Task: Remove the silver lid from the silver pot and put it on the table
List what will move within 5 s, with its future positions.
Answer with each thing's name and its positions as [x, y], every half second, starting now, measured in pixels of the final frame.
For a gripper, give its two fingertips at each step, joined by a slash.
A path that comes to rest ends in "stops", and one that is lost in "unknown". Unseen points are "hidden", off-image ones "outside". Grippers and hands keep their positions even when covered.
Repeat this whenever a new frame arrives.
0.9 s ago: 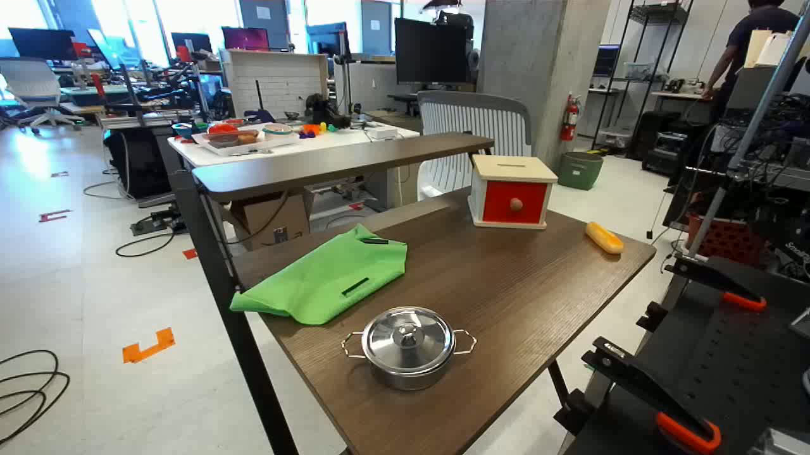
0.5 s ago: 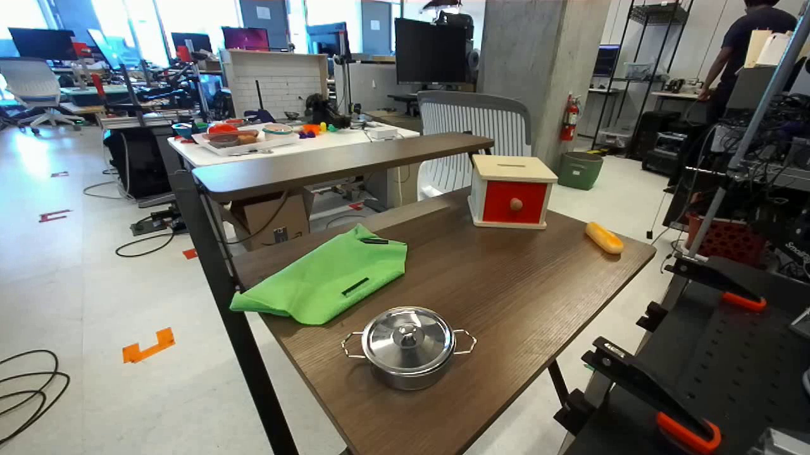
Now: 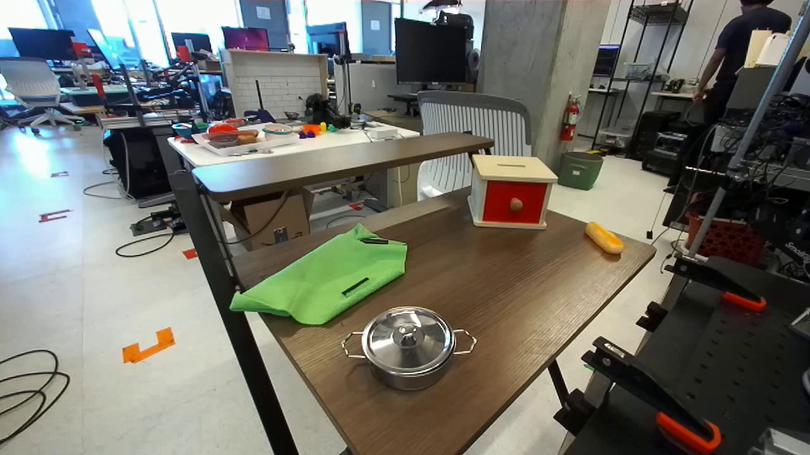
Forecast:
gripper: outside outside outside outside [511, 7]/[512, 3] [500, 127]/[508, 165] [501, 182]/[506, 239] [482, 250]/[479, 313] [454, 282]/[443, 342] [414, 307]/[395, 370] [402, 308]/[381, 368]

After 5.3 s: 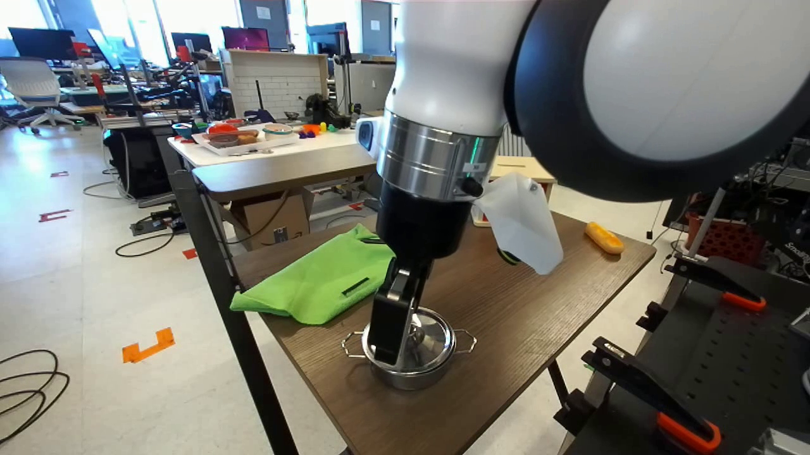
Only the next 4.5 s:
silver lid: [408, 340] [407, 340] [399, 346] [433, 299] [490, 279] [503, 303] [504, 319] [501, 329] stops
gripper: [403, 312]/[385, 360] [401, 327]/[395, 341] [392, 333]/[387, 345] [423, 288]/[421, 298] [481, 272]/[481, 280] [494, 295]/[495, 304] [493, 310]/[494, 320] [492, 319]/[492, 329] [490, 312]/[489, 336] [489, 282]/[479, 324]

